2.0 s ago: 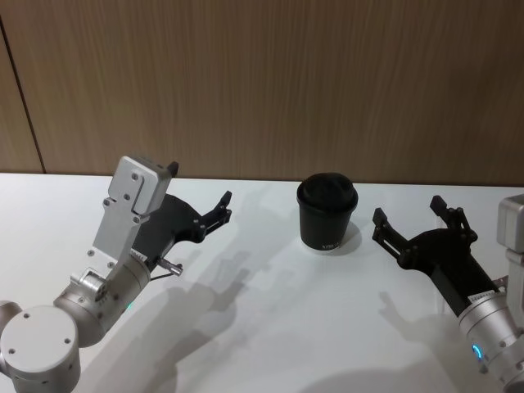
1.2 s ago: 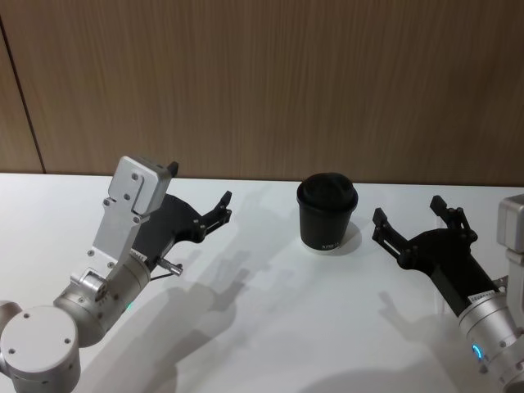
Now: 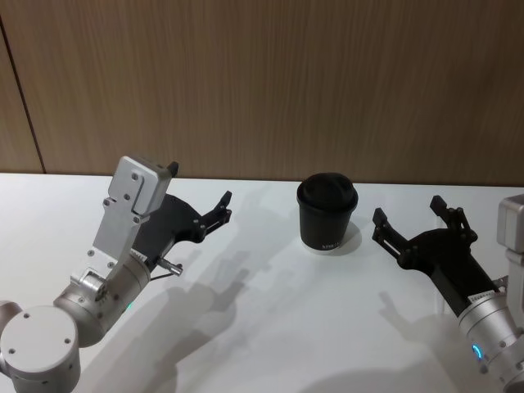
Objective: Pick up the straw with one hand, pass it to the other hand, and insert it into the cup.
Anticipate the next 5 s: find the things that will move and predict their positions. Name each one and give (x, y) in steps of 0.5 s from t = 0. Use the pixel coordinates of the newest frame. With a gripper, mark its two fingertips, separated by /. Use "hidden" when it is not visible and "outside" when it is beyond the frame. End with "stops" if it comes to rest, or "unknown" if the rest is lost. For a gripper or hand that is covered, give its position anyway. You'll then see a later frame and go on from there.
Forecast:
robot's right gripper: (378, 213)/(434, 200) (378, 214)/(434, 201) (382, 231)/(436, 216) (394, 244)/(449, 230) (409, 262)/(463, 248) (413, 277)/(466, 265) (413, 279)/(465, 269) (417, 284)/(470, 275) (416, 288)/(468, 281) (414, 291)/(466, 285) (414, 292)/(465, 286)

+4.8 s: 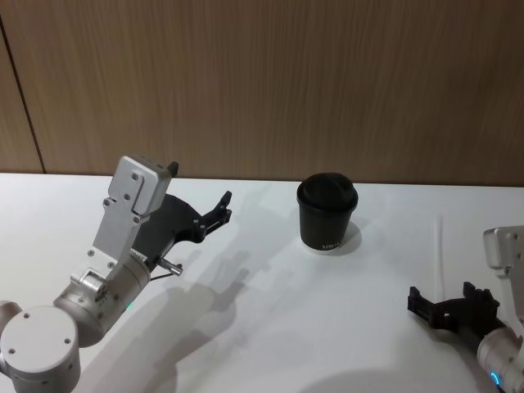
white straw: (439, 265) (439, 265) (438, 265) (427, 262) (423, 250) (429, 235) (435, 220) (443, 174) (450, 129) (408, 121) (362, 118)
robot's right gripper: (414, 292)/(466, 286) (417, 291)/(461, 286) (430, 290)/(448, 288) (439, 291)/(441, 291) (439, 291)/(441, 291) (441, 288)/(442, 287) (457, 264)/(458, 264) (478, 226)/(480, 225) (487, 189)/(489, 188) (466, 179)/(468, 178) (421, 182)/(423, 181)

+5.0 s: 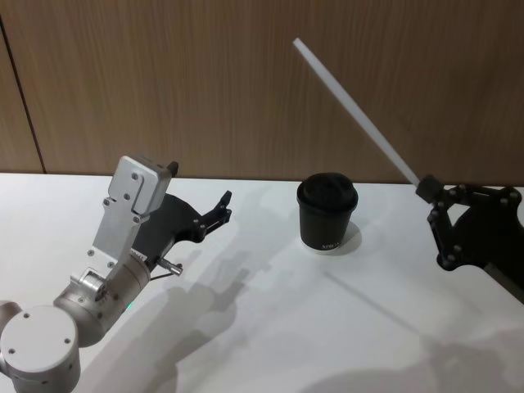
white straw: (362, 118) (334, 121) (325, 123) stops
robot's left gripper: (176, 165)/(227, 194) (176, 165)/(227, 194) (185, 165)/(235, 194) (212, 168)/(260, 198) (240, 164)/(284, 194) (255, 147)/(293, 177) (257, 144)/(291, 174) (246, 154)/(278, 179) (247, 153)/(277, 176) (275, 143)/(302, 169) (286, 130)/(312, 157)
robot's right gripper: (421, 182)/(423, 181) (399, 185)/(401, 183) (392, 186)/(394, 185) stops

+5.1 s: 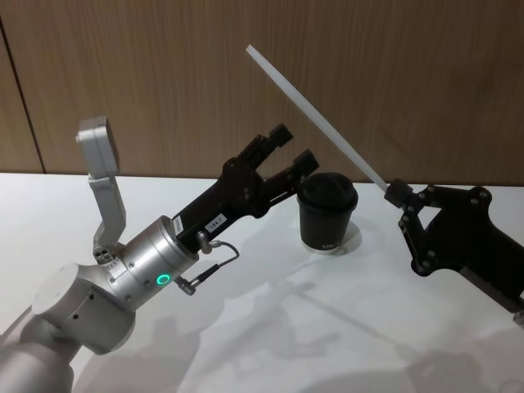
white straw: (322, 124) (322, 124) (322, 124) (323, 123) (326, 123) (325, 124) (324, 125) (324, 125) (322, 127) (311, 132) (292, 130)
robot's left gripper: (289, 127)/(314, 155) (305, 110)/(328, 137) (315, 95)/(336, 122) (323, 93)/(338, 112) (326, 99)/(332, 106) (326, 102)/(328, 105) (326, 104)/(326, 105) (325, 103)/(326, 104) (325, 105)/(326, 106) (316, 115)/(317, 116) (294, 116)/(296, 117)
robot's right gripper: (389, 187)/(391, 185) (389, 187)/(391, 185) (389, 187)/(391, 185) (389, 187)/(391, 185) (389, 187)/(391, 185) (389, 187)/(391, 185) (389, 187)/(391, 185) (380, 191)/(394, 175) (365, 204)/(404, 161) (360, 213)/(413, 154) (360, 213)/(413, 154)

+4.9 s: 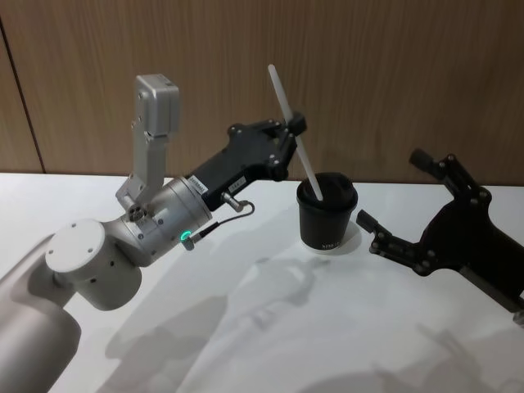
white straw: (296, 133) (279, 119) (287, 106) (294, 108) (301, 110) (306, 113) (307, 118) (310, 122) (310, 124) (310, 127) (311, 178)
robot's left gripper: (300, 117)/(302, 118) (283, 103)/(285, 105) (291, 91)/(293, 92) (300, 89)/(302, 90) (310, 94)/(311, 95) (311, 98)/(313, 99) (312, 104)/(313, 104) (315, 106)/(317, 107) (315, 107)/(317, 108) (315, 113)/(317, 114) (314, 111)/(326, 120)

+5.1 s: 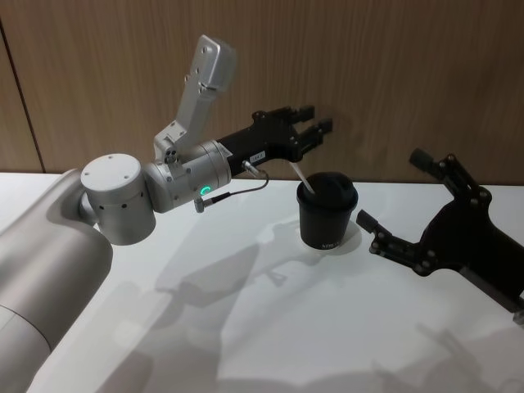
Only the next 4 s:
robot's left gripper: (313, 110)/(329, 121) (306, 105)/(338, 129) (311, 116)/(345, 146) (318, 130)/(350, 163) (320, 139)/(351, 173) (320, 148)/(351, 181) (319, 153)/(351, 185) stops
robot's right gripper: (360, 213)/(413, 154) (360, 213)/(413, 154) (361, 200)/(415, 143) (347, 177)/(402, 123) (314, 162)/(371, 107) (294, 151)/(353, 96) (288, 143)/(347, 89) stops

